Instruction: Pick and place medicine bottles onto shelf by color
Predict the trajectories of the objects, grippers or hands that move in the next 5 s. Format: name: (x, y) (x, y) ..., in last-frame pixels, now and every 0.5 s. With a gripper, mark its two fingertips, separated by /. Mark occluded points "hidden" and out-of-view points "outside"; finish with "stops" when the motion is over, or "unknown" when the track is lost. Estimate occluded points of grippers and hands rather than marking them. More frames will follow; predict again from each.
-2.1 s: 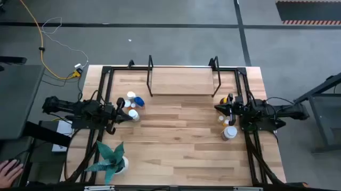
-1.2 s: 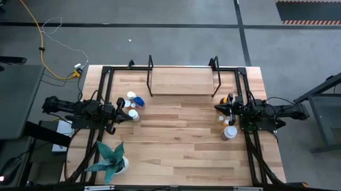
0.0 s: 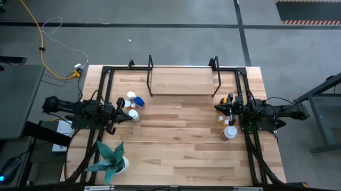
robot's left gripper: (132, 119)/(132, 119) (132, 119)/(132, 119) (132, 119)/(132, 119) (132, 119)/(132, 119) (132, 119)/(132, 119) (133, 118)/(133, 118) (132, 112)/(132, 113) (134, 106)/(132, 115) (133, 101)/(135, 110) (134, 110)/(135, 119) (132, 108)/(134, 116)

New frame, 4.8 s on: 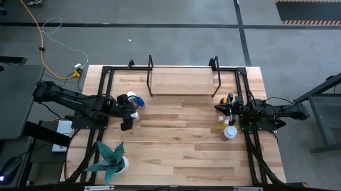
small white medicine bottle: (134, 115) (134, 115) (134, 115) (144, 113) (153, 111) hidden hidden hidden hidden hidden (164, 72)
robot's left gripper: (134, 109)/(135, 118) (132, 109)/(134, 117) (132, 109)/(134, 117) (135, 112)/(137, 117) (152, 105)/(153, 111) (162, 75)/(164, 80) (163, 70)/(166, 75) (160, 68)/(164, 72) (160, 68)/(164, 73) (160, 69)/(165, 74) (162, 63)/(167, 68)

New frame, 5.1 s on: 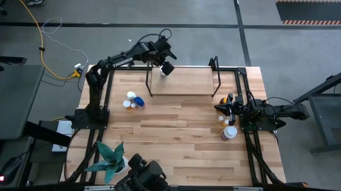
robot's left gripper: (162, 60)/(167, 66) (170, 64)/(173, 71) (156, 95)/(155, 104) (146, 99)/(145, 108) stops
robot's right gripper: (214, 107)/(214, 107) (214, 107)/(214, 107) (214, 107)/(214, 107) (214, 106)/(214, 106) (219, 101)/(219, 100) (220, 98)/(223, 94) (224, 97)/(230, 94) (222, 100)/(228, 96) (221, 101)/(230, 95) (222, 103)/(232, 98) (222, 104)/(232, 100)

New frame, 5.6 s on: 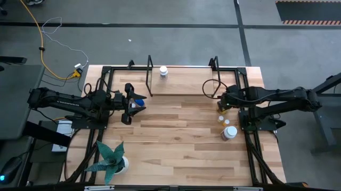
amber bottle with yellow cap: (223, 106) (208, 103) (198, 96) (203, 74) (206, 71) stops
robot's right gripper: (224, 103)/(231, 101) (215, 105)/(220, 101) (197, 93)/(201, 88) (199, 71)/(204, 67) (203, 67)/(209, 65) (202, 67)/(209, 65) (202, 68)/(209, 65) (205, 62)/(214, 57) (199, 77)/(205, 70) (206, 114)/(209, 107) (226, 128)/(235, 122)

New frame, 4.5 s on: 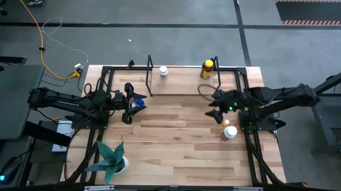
large white bottle with maroon label: (229, 133) (229, 133) (229, 133) hidden hidden hidden hidden hidden (229, 133) (229, 133) (223, 120)
robot's right gripper: (206, 114)/(209, 107) (226, 128)/(235, 122) (226, 132)/(236, 127) (228, 132)/(238, 127) (228, 133)/(239, 127) (225, 135)/(237, 128) (226, 134)/(238, 128) (226, 135)/(238, 129) (225, 134)/(237, 129) (228, 133)/(237, 129) (216, 131)/(221, 127)

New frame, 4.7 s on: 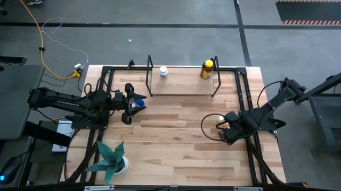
large white bottle with maroon label: (229, 133) (219, 110) (208, 88) (205, 80) stops
robot's right gripper: (228, 133)/(235, 130) (208, 118)/(213, 113) (206, 84)/(211, 79) (205, 80)/(210, 75) (202, 80)/(209, 74) (203, 75)/(211, 68) (191, 90)/(195, 82) (191, 105)/(193, 95) stops

